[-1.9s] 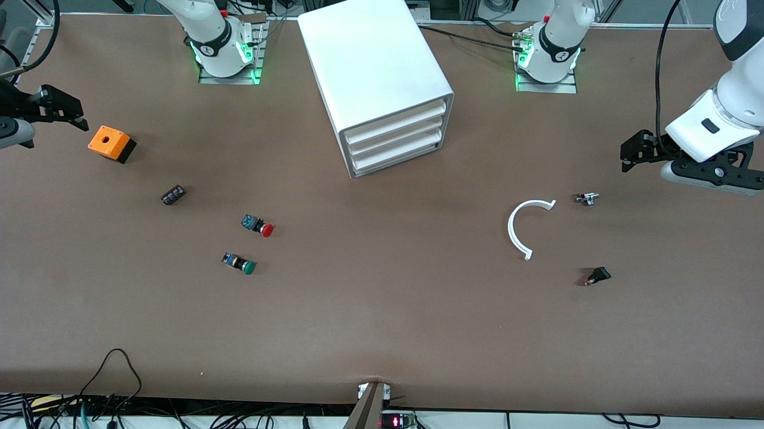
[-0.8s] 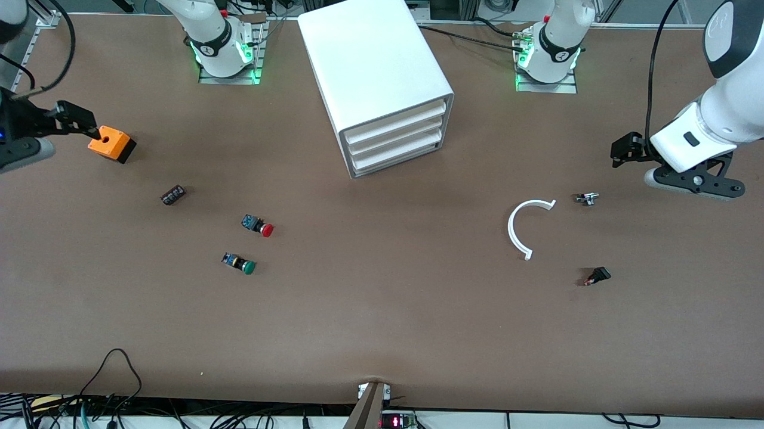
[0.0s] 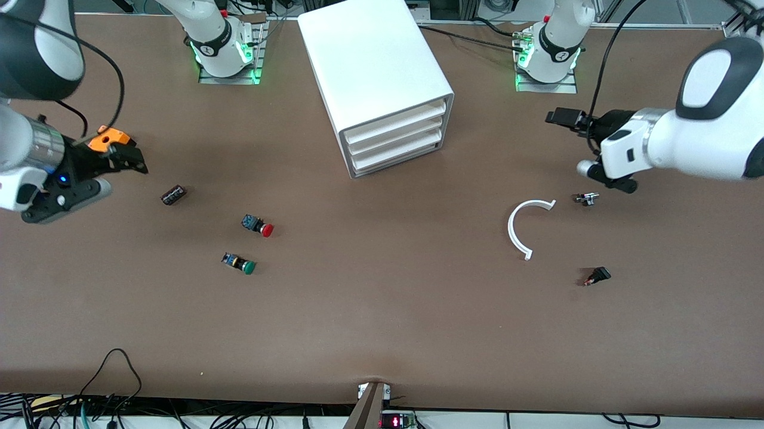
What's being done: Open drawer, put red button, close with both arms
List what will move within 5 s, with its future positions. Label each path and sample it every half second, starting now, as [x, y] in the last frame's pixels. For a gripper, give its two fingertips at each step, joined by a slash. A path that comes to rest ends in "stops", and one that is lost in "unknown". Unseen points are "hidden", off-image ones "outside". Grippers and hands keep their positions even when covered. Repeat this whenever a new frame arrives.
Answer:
white cabinet drawer: [380, 98] [380, 98] [380, 98] [380, 98] [380, 98] [380, 98] [380, 98] [380, 98] [387, 113] [399, 137] [408, 157]
robot's left gripper: [549, 117]/[578, 131] [518, 127]/[540, 142] [466, 158]/[483, 177] [440, 151]/[448, 176] [427, 133]/[434, 158] [417, 130]/[425, 153] [405, 130]/[412, 147] [405, 133]/[406, 137] [405, 135]/[406, 139] [423, 164]/[424, 167] [438, 189]/[441, 196]
robot's right gripper: [102, 186]/[143, 168] [127, 210]/[164, 193] [175, 235]/[209, 214] [203, 243]/[230, 219] [221, 240]/[244, 215] [231, 236]/[251, 210] [244, 237]/[262, 211] [242, 240]/[259, 213] stops

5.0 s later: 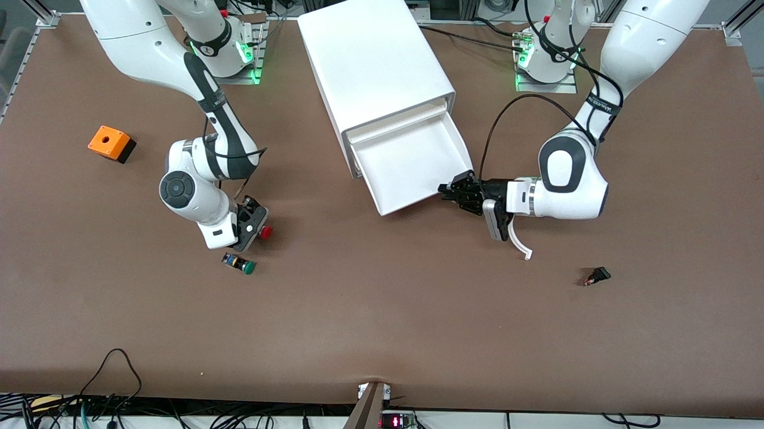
red push button: [257, 228] [253, 232] [248, 237] [242, 243] [236, 246] [254, 240] [303, 220] [358, 189] [386, 174] [402, 161] [400, 165]
robot's left gripper: [438, 189]/[441, 196] [446, 181]/[456, 205] [493, 171]/[516, 195] [544, 187]/[576, 207] [602, 208]/[645, 223] [636, 216]/[687, 230] [634, 207]/[686, 217] [633, 207]/[681, 213] [626, 175]/[675, 181] [618, 170]/[667, 177] [618, 170]/[667, 177]
robot's right gripper: [241, 239]/[255, 218] [246, 235]/[253, 223] [242, 241]/[249, 229] [233, 247]/[242, 234] [227, 247]/[238, 233] [245, 240]/[259, 227] [292, 225]/[304, 211] [349, 195]/[357, 180] [379, 182]/[382, 166] [399, 170]/[395, 156] [394, 175]/[389, 161]

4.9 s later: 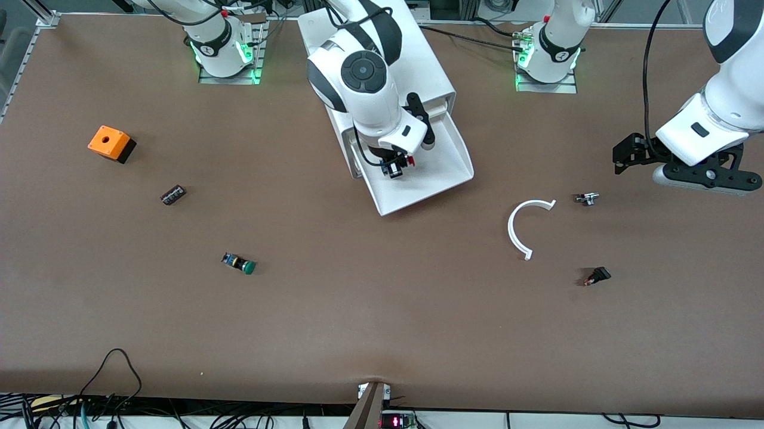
robot's left gripper: [618, 170]/[667, 177] [617, 169]/[666, 176] [616, 167]/[665, 174] [616, 165]/[664, 172] [609, 166]/[656, 173] [594, 171]/[638, 175] [569, 188]/[607, 189] [495, 220]/[530, 214] [430, 219]/[463, 208] [414, 218]/[445, 206] [410, 201]/[442, 192]
robot's right gripper: [394, 174]/[389, 160] [402, 180]/[397, 167] [407, 182]/[401, 169] [404, 184]/[398, 172] [407, 187]/[397, 162] [394, 185]/[392, 151] [352, 179]/[371, 144] [265, 169]/[307, 149] [169, 179]/[215, 170] [75, 181]/[123, 177] [22, 158]/[72, 151]

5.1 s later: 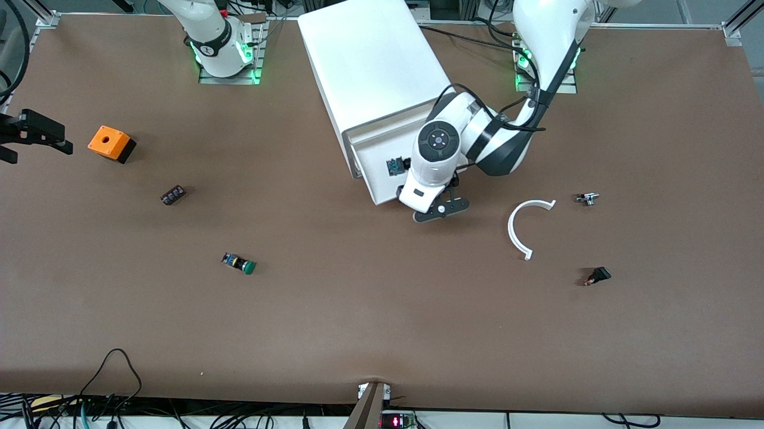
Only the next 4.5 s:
red push button: [402, 164] [388, 137] hidden hidden hidden hidden hidden hidden hidden hidden
white cabinet drawer: [403, 147] [389, 117] [381, 100] stops
robot's left gripper: [408, 197]/[440, 188] [391, 163]/[423, 156] [391, 156]/[423, 150] [390, 151]/[422, 146] [404, 175]/[439, 171] [458, 199]/[497, 198] [546, 191]/[590, 195] [619, 178]/[667, 184] [636, 161]/[685, 166] [630, 157]/[678, 163]
robot's right gripper: [19, 158]/[70, 149] [17, 164]/[70, 152] [12, 163]/[65, 152] [0, 156]/[54, 146] [5, 156]/[57, 145] [10, 150]/[62, 139] [15, 147]/[66, 136] stops

